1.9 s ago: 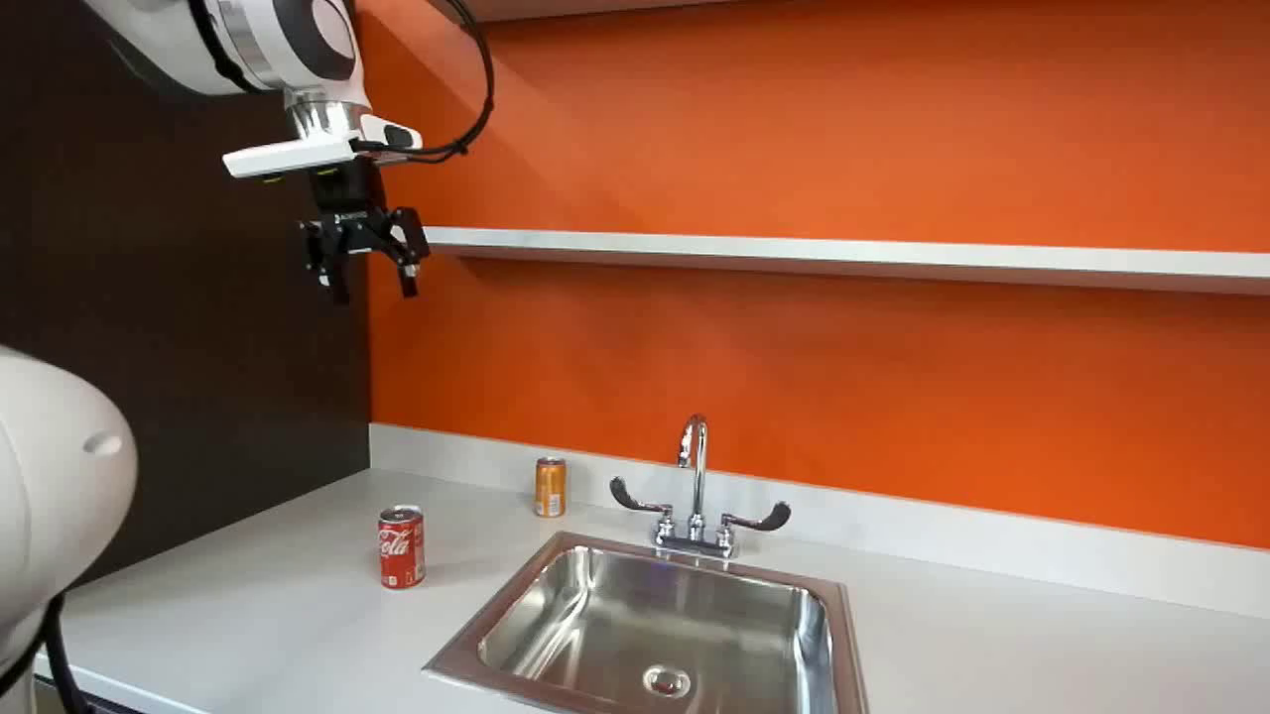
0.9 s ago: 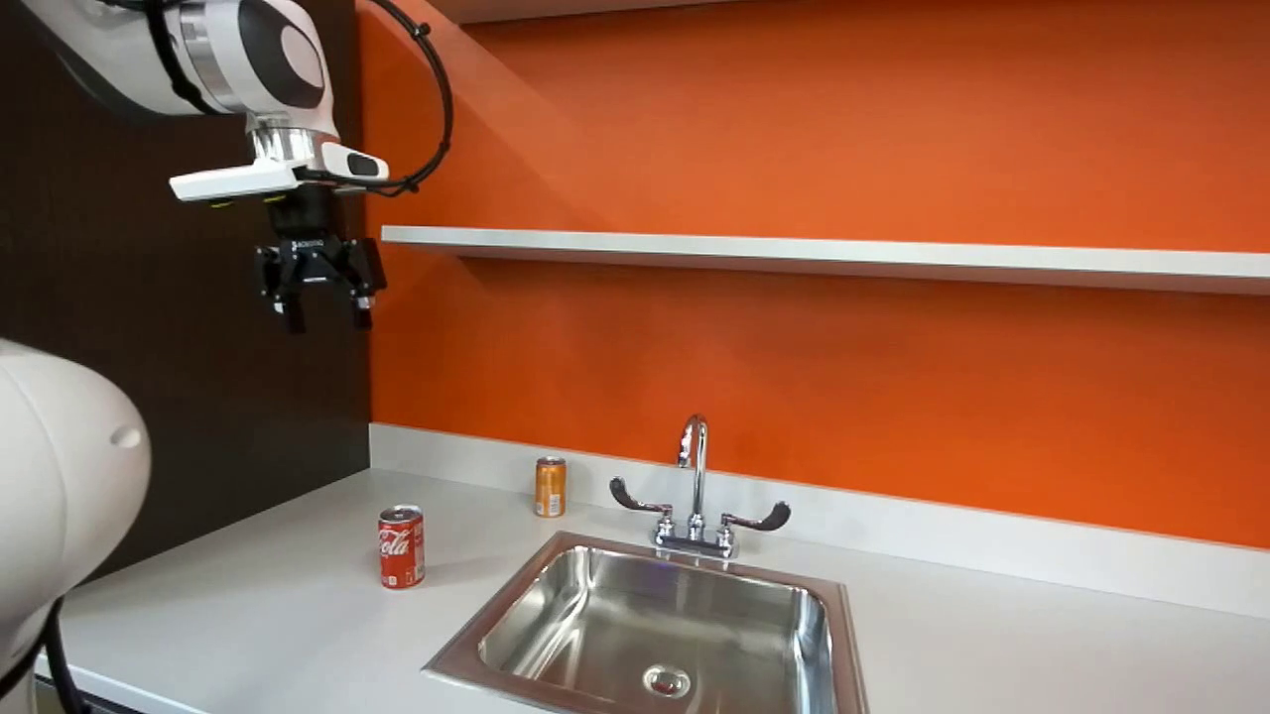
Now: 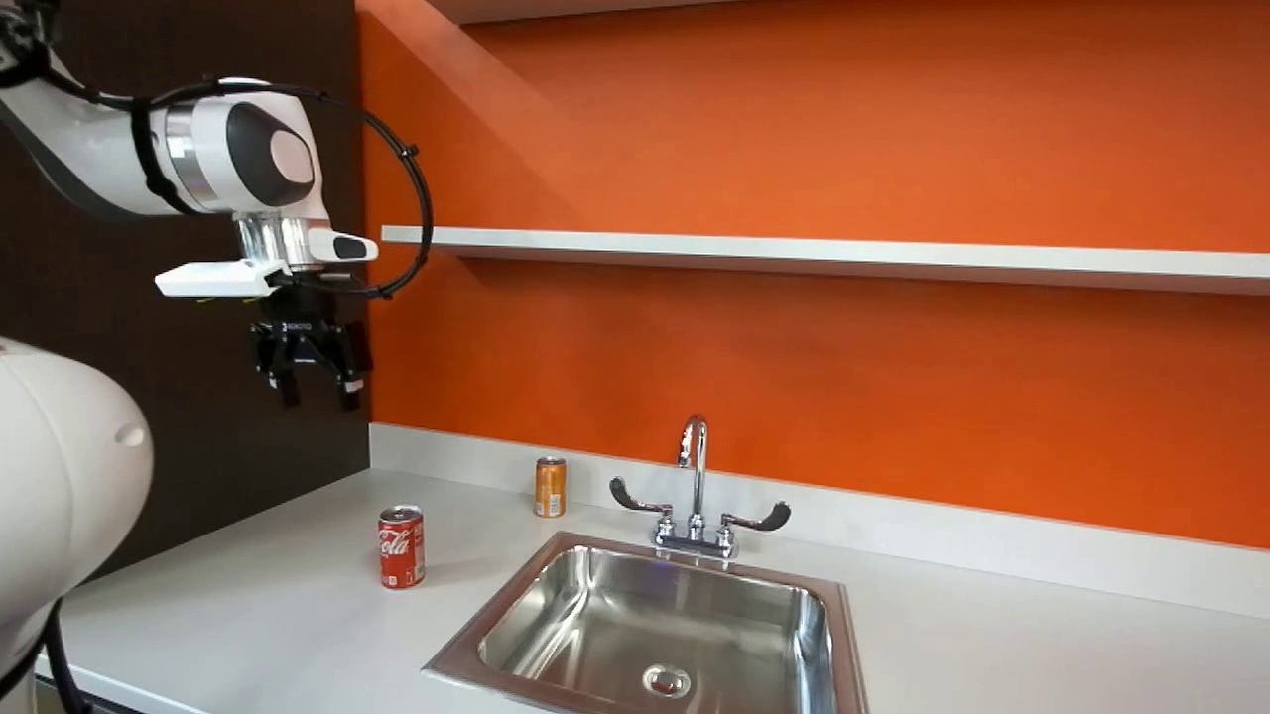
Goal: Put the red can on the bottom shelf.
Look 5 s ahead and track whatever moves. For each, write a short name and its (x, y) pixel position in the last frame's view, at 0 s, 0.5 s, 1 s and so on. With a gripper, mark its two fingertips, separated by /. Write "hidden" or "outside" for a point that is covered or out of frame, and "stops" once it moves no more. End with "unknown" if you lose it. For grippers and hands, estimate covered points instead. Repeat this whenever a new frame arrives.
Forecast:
gripper: (353, 408)/(294, 407) (364, 463)/(304, 458) (358, 510)/(297, 504) (351, 549)/(290, 540) (342, 575)/(280, 565) (340, 588)/(277, 579) (356, 584)/(296, 576) (372, 563)/(320, 551) (373, 556)/(328, 542) (368, 558)/(327, 541) (399, 554)/(361, 538)

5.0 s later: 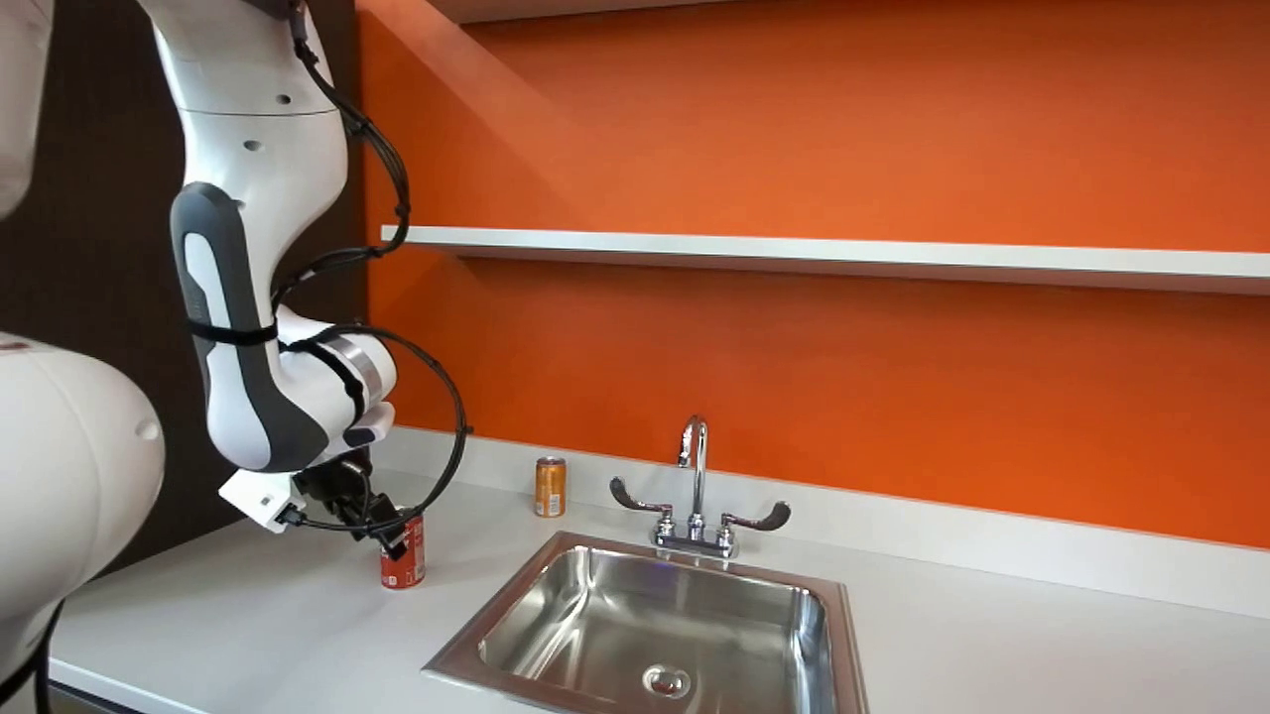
red Coca-Cola can: (401, 547) (401, 547) (405, 543) (403, 544) (384, 549) (363, 529) (358, 464) (356, 385) (356, 305) (364, 222) (392, 159)
gripper: (399, 554)/(361, 538) (415, 555)/(379, 540) (415, 554)/(391, 544) (414, 554)/(391, 544) (396, 561)/(370, 551) (377, 540)/(349, 531) (375, 473)/(343, 469) (378, 388)/(344, 389) (375, 306)/(340, 309) (383, 222)/(348, 228) (413, 151)/(381, 158)

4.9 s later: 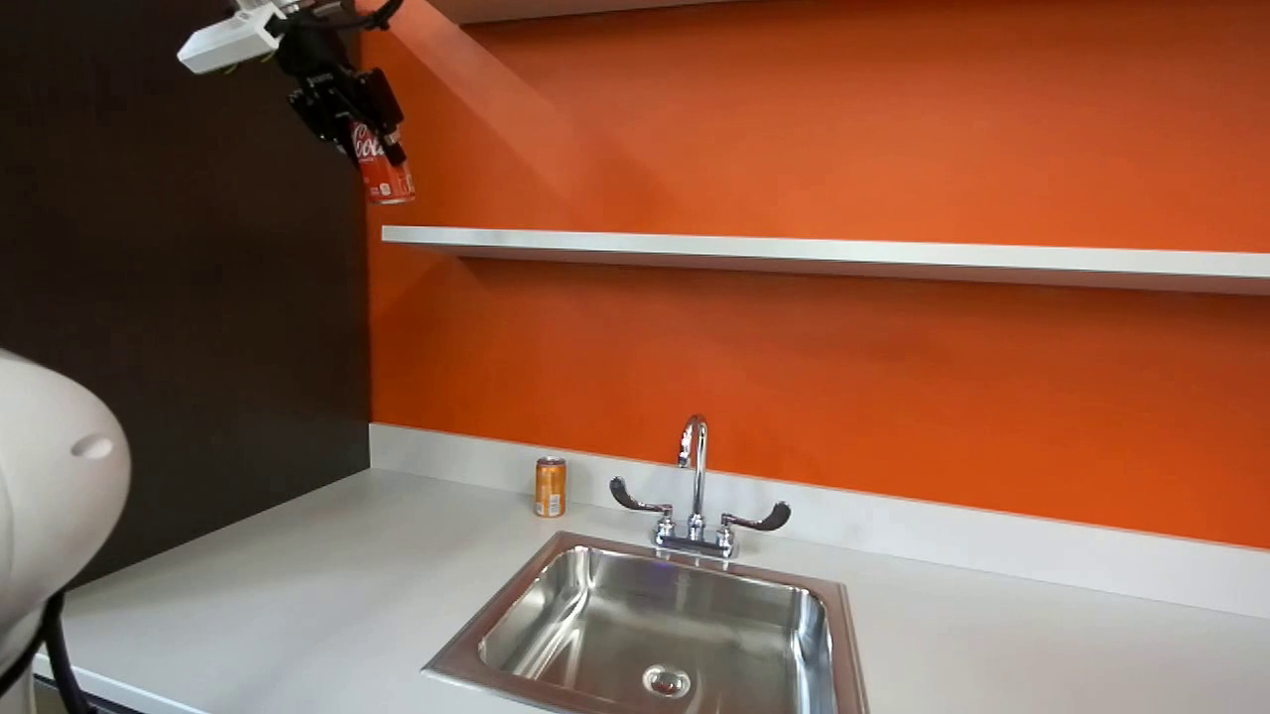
red Coca-Cola can: (381, 163) (424, 148) (447, 162) (463, 177) (476, 188) (482, 195) (487, 200) stops
gripper: (402, 162)/(369, 169) (444, 144)/(413, 151) (467, 161)/(439, 167) (482, 178)/(455, 182) (493, 188)/(467, 193) (497, 198)/(472, 203) (501, 202)/(477, 206) (509, 197)/(475, 203) (508, 194)/(472, 199) (497, 188)/(461, 192) (481, 177)/(446, 181)

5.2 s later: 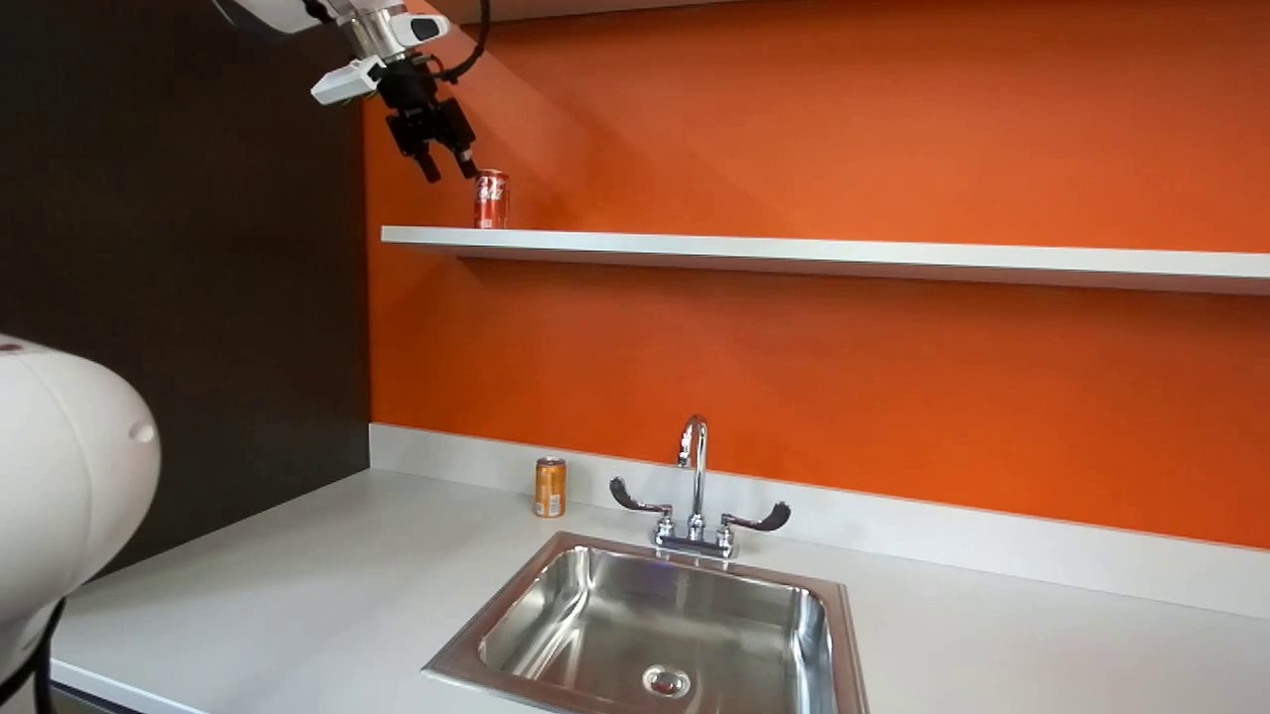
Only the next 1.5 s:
gripper: (474, 175)/(438, 180) (449, 189)/(411, 197) (428, 235)/(380, 244) (457, 300)/(400, 314)

